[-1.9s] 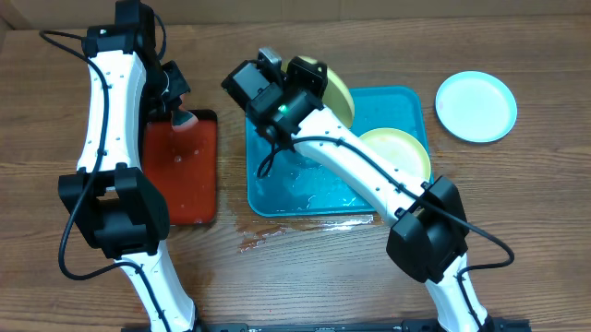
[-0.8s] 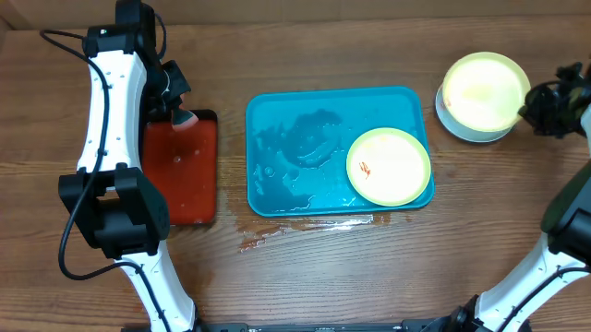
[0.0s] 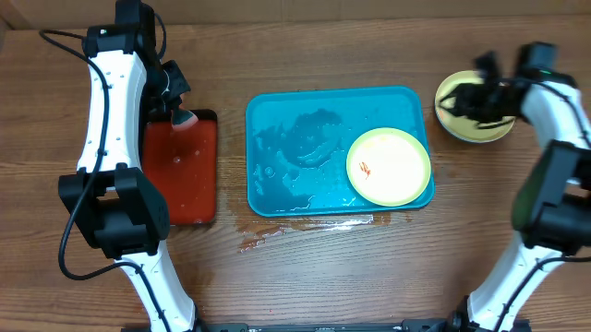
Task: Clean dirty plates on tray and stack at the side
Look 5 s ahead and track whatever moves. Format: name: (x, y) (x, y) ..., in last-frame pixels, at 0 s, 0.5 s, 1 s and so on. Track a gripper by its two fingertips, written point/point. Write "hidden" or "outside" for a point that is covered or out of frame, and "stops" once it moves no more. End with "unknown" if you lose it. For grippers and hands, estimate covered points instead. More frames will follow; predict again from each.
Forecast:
yellow plate: (389, 166) (389, 166) (387, 166) (376, 166) (361, 161) (336, 142) (328, 147) (322, 143) (321, 138) stops
green and pink sponge: (183, 114) (183, 114) (183, 113) (183, 113) (186, 113) (207, 112) (259, 112) (300, 121) (324, 128) (325, 135) (311, 124)
robot's left gripper: (175, 106)/(175, 106) (175, 106)/(175, 106) (175, 105)/(175, 105) (175, 105)/(175, 105) (176, 105)/(176, 105) (203, 101)/(203, 101) (265, 100)/(265, 99) (300, 108)/(300, 108) (329, 117)/(329, 117) (325, 123)/(325, 123) (285, 127)/(285, 127)
robot's right gripper: (433, 107)/(450, 109) (392, 126)/(411, 115) (401, 157)/(416, 149) (405, 169)/(416, 168) (395, 159)/(395, 159) (368, 149)/(368, 149) (351, 145)/(361, 146) (361, 143)/(361, 143) stops

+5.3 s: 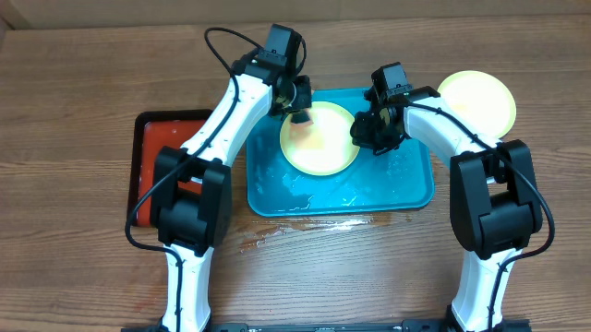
yellow plate: (319, 138) (321, 139) (328, 114) (410, 90) (470, 95) (475, 104) stops
green and pink sponge: (301, 114) (307, 136) (232, 113) (202, 106) (203, 108) (196, 121) (182, 142) (174, 155) stops
robot's left gripper: (298, 102)/(298, 102) (300, 126)/(300, 126) (203, 91)/(203, 90) (194, 95)/(194, 95) (196, 95)/(196, 95) (159, 124)/(159, 124) (158, 143)/(174, 135) (141, 172)/(188, 147) (141, 190)/(187, 164) stops
robot's right gripper: (359, 143)/(359, 143) (360, 143)/(360, 143) (353, 88)/(353, 88) (418, 93)/(418, 93) (515, 112)/(525, 121) (389, 96)/(421, 108) (377, 94)/(410, 104) (394, 118)/(438, 122) (398, 113)/(444, 111) (404, 165)/(450, 166) (415, 158)/(463, 157)

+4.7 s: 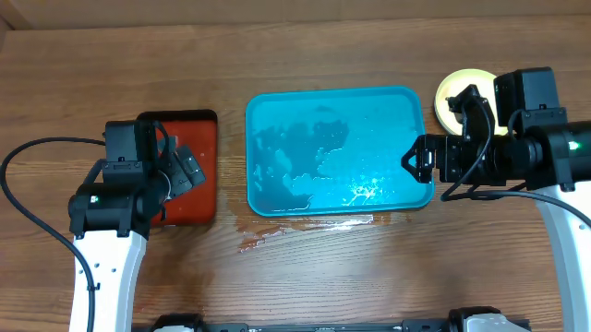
robot's left gripper: (143, 190)/(189, 164) (143, 190)/(189, 164) (143, 190)/(189, 165) (143, 190)/(189, 165) (143, 190)/(189, 165) (143, 190)/(189, 165) (143, 190)/(189, 165) (143, 190)/(189, 165) (144, 198)/(190, 172) (168, 181)/(215, 177) (173, 194)/(221, 195)
robot's right gripper: (404, 165)/(451, 166) (420, 168)/(470, 161) (409, 190)/(455, 173) (415, 192)/(465, 176) (429, 184)/(481, 174) (426, 186)/(477, 177) (424, 189)/(473, 183) stops

